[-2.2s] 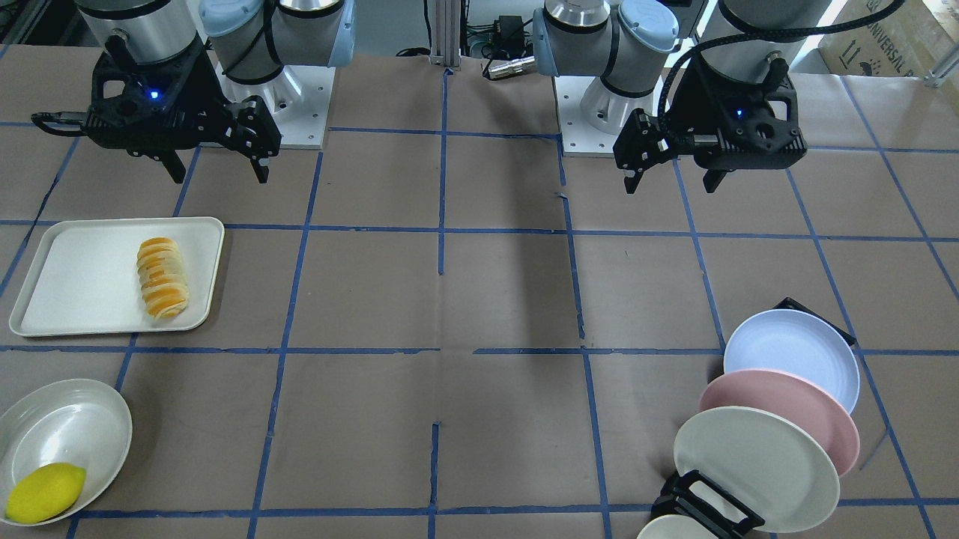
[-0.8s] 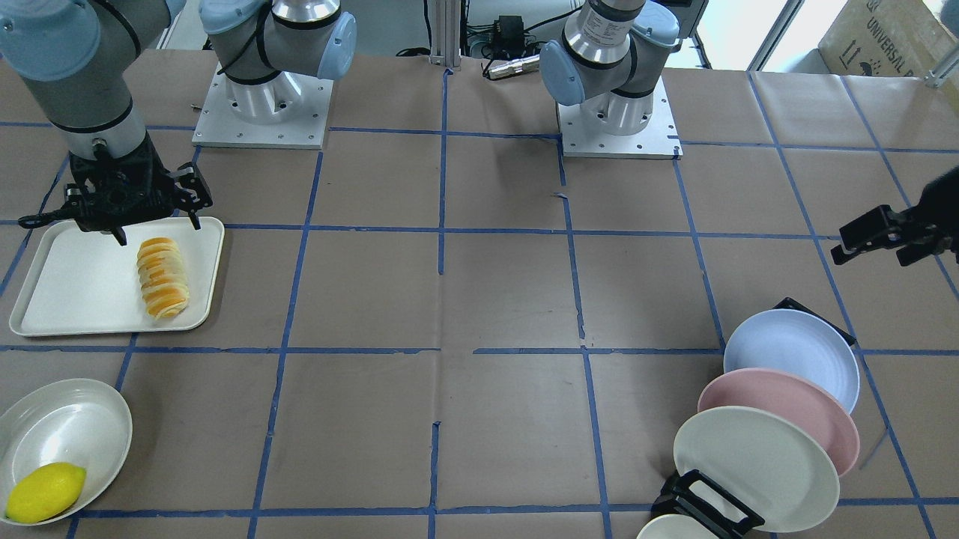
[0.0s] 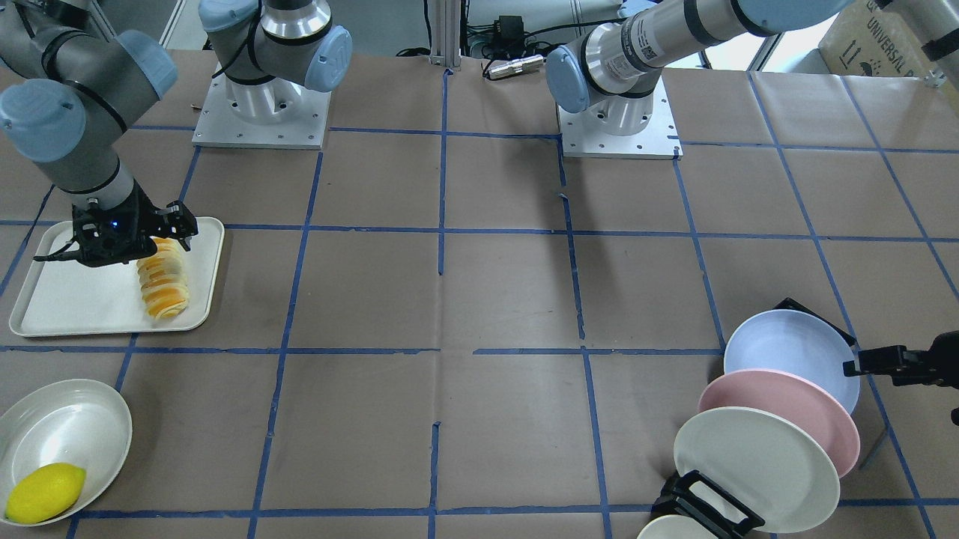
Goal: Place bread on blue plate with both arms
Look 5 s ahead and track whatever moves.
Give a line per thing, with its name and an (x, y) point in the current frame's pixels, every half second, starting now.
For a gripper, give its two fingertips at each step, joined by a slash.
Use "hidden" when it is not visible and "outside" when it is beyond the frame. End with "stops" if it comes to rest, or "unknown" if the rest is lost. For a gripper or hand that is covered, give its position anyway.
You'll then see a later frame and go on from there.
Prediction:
striped bread roll: (162, 279) (162, 279) (160, 275) (153, 265) (146, 255) (150, 227) (185, 150) (240, 185) (295, 239) (345, 298) (390, 340)
blue plate: (791, 362) (791, 362) (789, 352) (783, 320) (778, 287) (732, 265) (571, 269) (494, 305) (442, 340) (445, 346) (445, 347)
robot's left gripper: (889, 378)/(844, 369) (860, 382)/(827, 375) (851, 375)/(848, 375) (867, 358)/(865, 358) (864, 299)/(863, 298) (770, 252)/(768, 252) (633, 270)/(631, 270) (537, 326)/(534, 326) (504, 352)/(500, 351) (580, 359)/(533, 349) (694, 282)/(633, 276)
robot's right gripper: (185, 249)/(128, 260) (185, 265)/(131, 275) (187, 275)/(137, 285) (176, 284)/(154, 288) (156, 270)/(148, 271) (141, 183)/(131, 184) (195, 131)/(184, 131) (271, 173)/(260, 172) (309, 225)/(299, 225) (351, 282)/(341, 282) (413, 334)/(404, 335)

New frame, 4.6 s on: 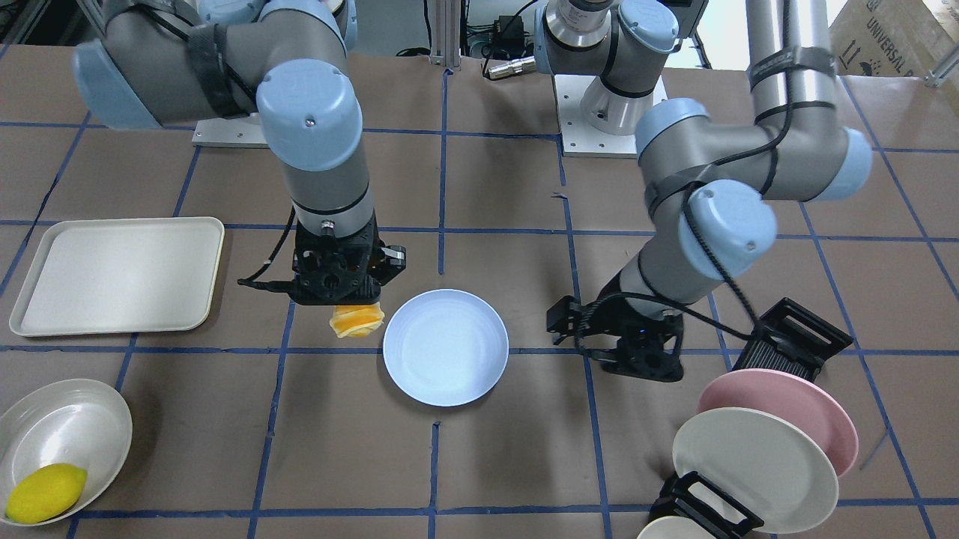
striped bread roll: (355, 310) (399, 348) (429, 369) (429, 354) stops
robot's left gripper: (611, 349)/(556, 340) (704, 260)/(641, 256) (696, 198)/(627, 195) (699, 188)/(630, 187) stops
robot's right gripper: (364, 293)/(354, 293) (420, 345)/(412, 346) (436, 363)/(428, 364) (448, 352)/(439, 353) (461, 347)/(424, 352) (464, 347)/(404, 356) (347, 396)/(266, 393) (232, 362)/(145, 357) (238, 217)/(160, 212) (247, 181)/(169, 178) (260, 193)/(179, 195)

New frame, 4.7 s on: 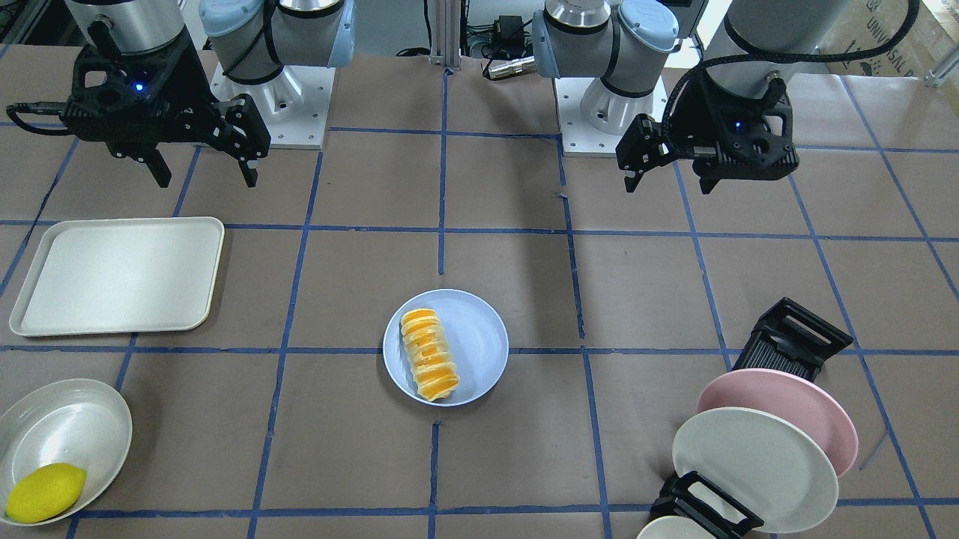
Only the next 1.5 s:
robot's right gripper: (252, 184)/(173, 184) (263, 201)/(182, 203) (259, 217)/(179, 218) (253, 220)/(173, 220)

